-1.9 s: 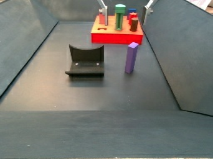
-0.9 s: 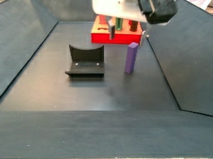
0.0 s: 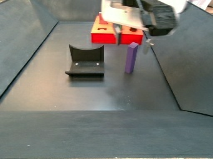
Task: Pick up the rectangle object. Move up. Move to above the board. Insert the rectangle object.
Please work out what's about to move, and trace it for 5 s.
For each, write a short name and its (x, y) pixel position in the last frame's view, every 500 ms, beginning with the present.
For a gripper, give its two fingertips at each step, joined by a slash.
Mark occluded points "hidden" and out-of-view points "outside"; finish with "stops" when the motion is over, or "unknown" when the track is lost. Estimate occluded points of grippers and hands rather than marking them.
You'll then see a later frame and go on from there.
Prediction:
purple rectangular block: (131, 58) (131, 58) (132, 58) (135, 59) (135, 57) (137, 50) (141, 37) (147, 19) (153, 6) hidden hidden
gripper: (120, 45)/(144, 52) (124, 48)/(148, 55) (128, 53)/(143, 57) (131, 53)/(141, 57) (131, 53)/(141, 56) (132, 48)/(143, 52) (136, 32)/(147, 35) (144, 9)/(156, 12) outside outside outside

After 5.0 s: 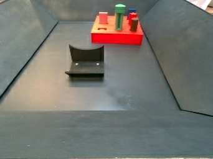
purple rectangular block: hidden hidden hidden hidden hidden hidden hidden hidden (120, 1) (115, 2) (111, 2)

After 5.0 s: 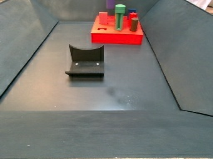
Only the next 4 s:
purple rectangular block: (111, 2) (109, 4) (105, 6) (102, 9) (102, 9) (103, 10) (103, 10) (103, 12) (102, 14)
gripper: outside outside outside (100, 0)/(100, 2) (101, 1)/(101, 3) (103, 1)/(103, 4) (104, 3)/(104, 5) (104, 3)/(104, 5) (102, 11)/(102, 13)

